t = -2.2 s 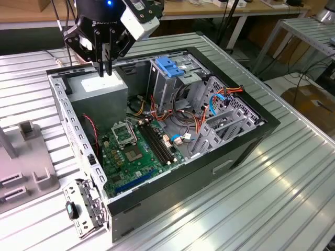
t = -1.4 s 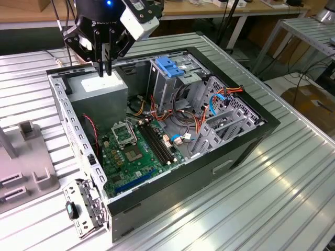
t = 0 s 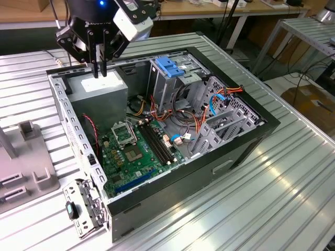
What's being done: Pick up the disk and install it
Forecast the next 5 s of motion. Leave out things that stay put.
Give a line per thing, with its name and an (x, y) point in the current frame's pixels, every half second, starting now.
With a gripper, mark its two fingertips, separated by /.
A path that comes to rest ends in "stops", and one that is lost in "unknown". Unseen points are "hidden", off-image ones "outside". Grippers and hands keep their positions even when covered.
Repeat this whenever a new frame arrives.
gripper: (105, 76)/(98, 77) (104, 76)/(97, 77) (103, 76)/(96, 77) (102, 76)/(95, 77) (101, 76)/(94, 78) (101, 76)/(94, 78) stops

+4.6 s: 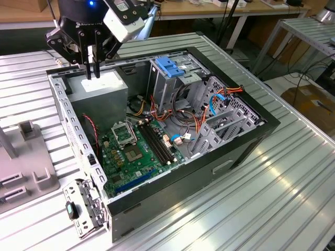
gripper: (98, 77)/(91, 78) (98, 77)/(91, 78) (98, 77)/(91, 78) (97, 77)/(90, 79) (95, 78)/(88, 79) (94, 78)/(87, 79) (93, 78)/(86, 79) (92, 78)/(85, 80) stops

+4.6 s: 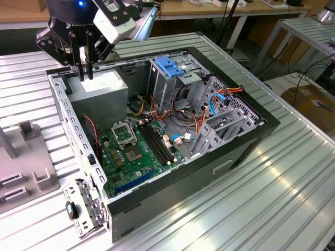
gripper: (91, 79)/(84, 80) (90, 79)/(82, 80) (89, 79)/(82, 80) (88, 79)/(81, 81) (88, 79)/(81, 81) (88, 79)/(80, 81) (86, 80)/(79, 81) (84, 80)/(76, 82) (81, 81)/(74, 82) stops

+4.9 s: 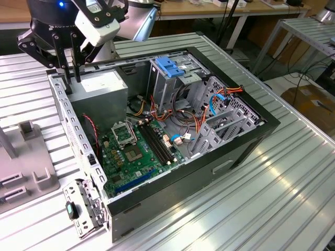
gripper: (79, 81)/(72, 83) (79, 81)/(72, 83) (78, 82)/(70, 83) (75, 82)/(67, 84) (73, 83)/(66, 84) (73, 83)/(65, 84) (73, 83)/(65, 84) (71, 83)/(63, 85) (68, 84)/(60, 85) (66, 84)/(58, 86) (64, 85)/(56, 86)

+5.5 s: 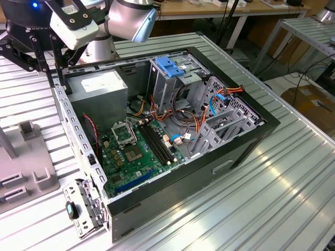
gripper: (64, 85)/(56, 86) (63, 85)/(55, 87) (61, 85)/(53, 87) (57, 86)/(49, 88) (52, 87)/(43, 89) (46, 89)/(38, 90) (40, 90)/(31, 92) (33, 91)/(24, 93) (25, 93)/(16, 95) (19, 94)/(9, 96) (11, 96)/(2, 98)

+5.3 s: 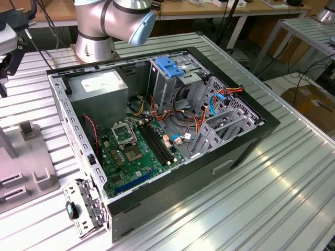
gripper: (7, 97)/outside (2, 98)/outside outside outside outside outside outside outside outside stops

